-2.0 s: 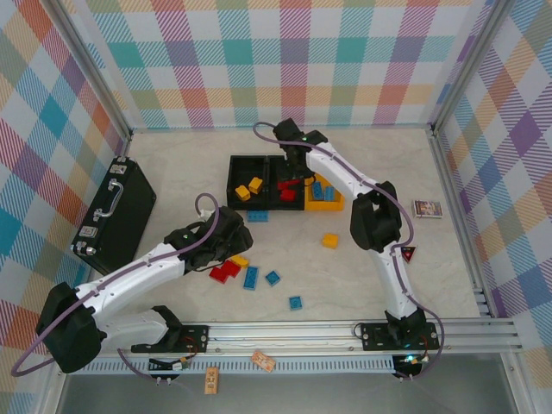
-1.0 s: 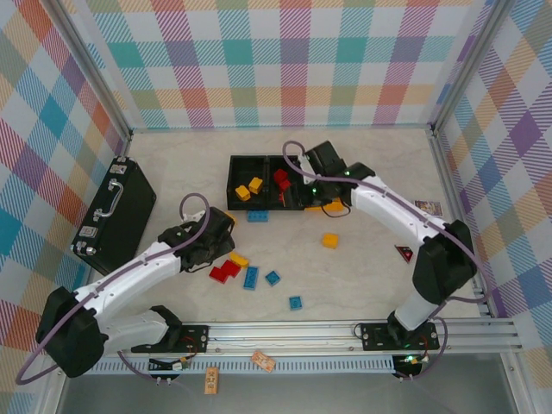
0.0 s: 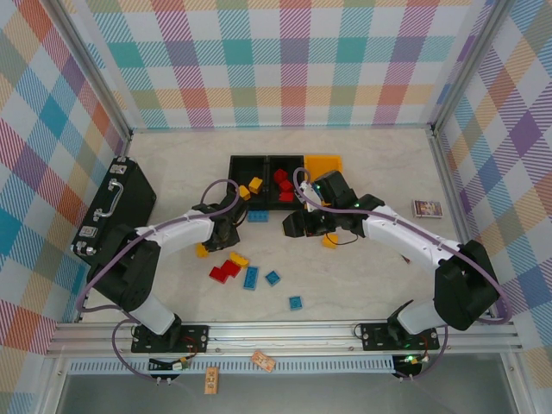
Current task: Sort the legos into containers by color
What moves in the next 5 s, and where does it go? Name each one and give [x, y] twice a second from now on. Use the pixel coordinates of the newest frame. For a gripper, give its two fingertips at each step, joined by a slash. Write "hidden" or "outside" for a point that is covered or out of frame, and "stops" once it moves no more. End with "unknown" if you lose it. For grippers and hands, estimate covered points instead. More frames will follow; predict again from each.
robot's left gripper: [214, 243]/[224, 240] [222, 228]/[230, 226] [252, 195]/[260, 193] [279, 175]/[286, 174] [289, 171]/[296, 170] [286, 174]/[299, 172] [276, 178]/[290, 176] [240, 222]/[257, 218] [219, 233]/[239, 226] [219, 229]/[240, 223] [220, 224]/[236, 219]
robot's right gripper: [283, 231]/[294, 230] [286, 229]/[297, 228] [305, 220]/[317, 222] [312, 220]/[324, 223] [318, 220]/[330, 223] [318, 220]/[330, 223] [318, 221]/[330, 224] [305, 225]/[318, 227] [298, 230]/[310, 231] stops

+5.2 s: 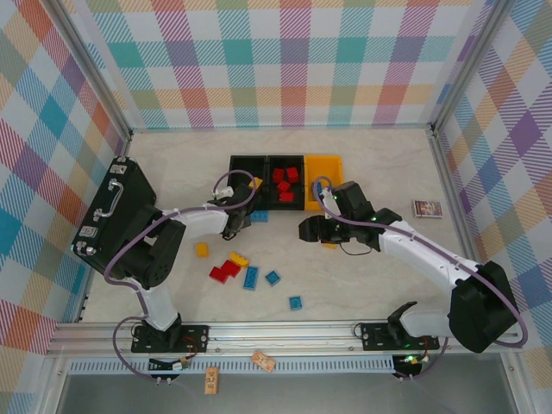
robot's left gripper: [225, 221]/[234, 218] [223, 220]/[229, 218] [243, 189]/[249, 187] [244, 177]/[249, 176] [242, 180]/[250, 178] [239, 179]/[251, 176] [229, 186]/[244, 182] [211, 219]/[228, 214] [193, 251]/[215, 244] [192, 255]/[210, 250] [199, 246]/[206, 244]
robot's right gripper: [299, 234]/[312, 234] [299, 234]/[311, 235] [295, 230]/[307, 231] [296, 228]/[308, 229] [296, 228]/[308, 229] [296, 228]/[308, 229] [296, 228]/[309, 229] [286, 230]/[300, 228] [265, 237]/[279, 233] stops

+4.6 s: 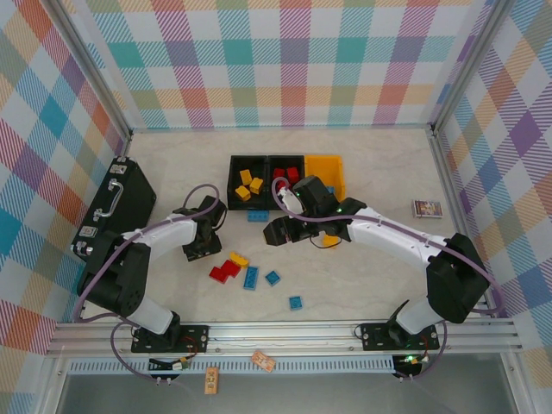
square yellow lego brick: [329, 241] [329, 241] [329, 241] [329, 241] [329, 241] [329, 241] [329, 241] [329, 241] [328, 238] [326, 236] [310, 216]
robot's left gripper: [195, 254]/[208, 250] [201, 240]/[208, 238] [228, 200]/[236, 198] [245, 188]/[252, 187] [244, 190]/[257, 187] [244, 189]/[258, 186] [249, 207]/[264, 204] [260, 229]/[275, 229] [262, 234]/[277, 234] [263, 236]/[278, 236] [249, 241]/[264, 239]
robot's right gripper: [265, 239]/[278, 235] [265, 238]/[279, 234] [276, 230]/[290, 227] [287, 229]/[301, 228] [287, 229]/[302, 227] [291, 228]/[307, 226] [311, 222]/[335, 225] [320, 230]/[343, 235] [320, 237]/[340, 242] [323, 238]/[333, 240] [303, 216]/[314, 217]

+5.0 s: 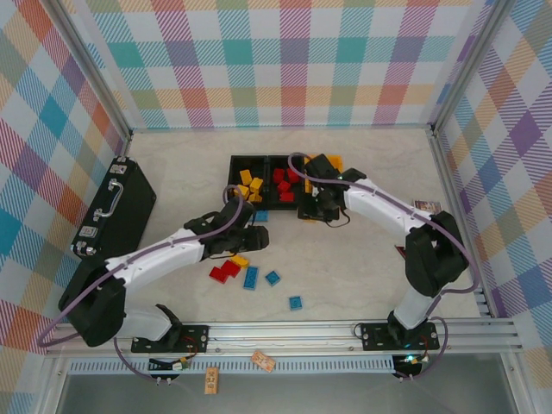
square yellow lego brick: [310, 216] [275, 195] [248, 177] [244, 181] stops
robot's left gripper: [249, 241]/[264, 239] [220, 251]/[236, 246] [211, 259]/[227, 252] [211, 261]/[226, 253] [211, 262]/[226, 255] [213, 263]/[229, 256] [210, 277]/[226, 269] [209, 285]/[224, 277] [209, 287]/[224, 279] [213, 284]/[229, 277] [232, 273]/[248, 267]
robot's right gripper: [303, 216]/[314, 218] [270, 193]/[280, 194] [246, 174]/[255, 174] [238, 175]/[252, 175] [241, 174]/[256, 173] [261, 194]/[277, 191] [284, 259]/[301, 253] [286, 295]/[304, 287] [289, 309]/[302, 303] [296, 292]/[306, 289] [308, 247]/[318, 245]

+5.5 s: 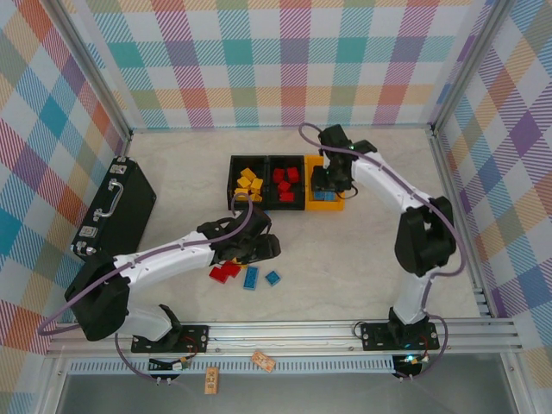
small blue lego brick: [273, 278] [273, 278] [273, 278] [273, 278] [273, 278] hidden hidden hidden hidden [315, 173] [312, 175]
robot's left gripper: [259, 253]/[275, 249] [260, 252]/[276, 248] [255, 252]/[271, 248] [240, 261]/[257, 257] [214, 280]/[230, 272] [214, 282]/[229, 274] [217, 281]/[233, 274] [250, 260]/[266, 256] [267, 257]/[283, 254] [264, 256]/[281, 254] [253, 255]/[270, 253]
robot's right gripper: [317, 188]/[328, 188] [321, 173]/[333, 173] [321, 174]/[335, 175] [302, 204]/[319, 203] [270, 268]/[286, 258] [267, 283]/[280, 274] [270, 270]/[279, 265] [304, 222]/[315, 220] [317, 176]/[327, 177] [313, 170]/[325, 172] [316, 168]/[330, 170]

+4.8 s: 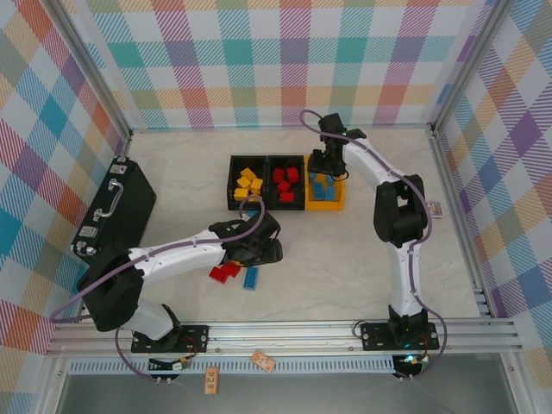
long blue lego brick: [251, 278] [251, 278] [251, 278] [253, 279] [274, 257] [309, 215] [322, 193] [324, 187] stops
robot's left gripper: [259, 257]/[276, 254] [245, 262]/[263, 260] [242, 276]/[260, 276] [248, 279]/[257, 279] [274, 255]/[283, 256] [307, 215]/[315, 216] [319, 189]/[327, 190] [318, 182]/[327, 182] [317, 182]/[332, 182] [295, 195]/[312, 195] [249, 218]/[275, 218]
robot's right gripper: [313, 170]/[326, 172] [318, 182]/[333, 185] [315, 253]/[328, 254] [311, 256]/[324, 257] [320, 248]/[334, 253] [343, 246]/[355, 255] [343, 247]/[356, 256] [343, 248]/[356, 257] [343, 248]/[356, 257] [333, 238]/[348, 245] [308, 232]/[325, 234]

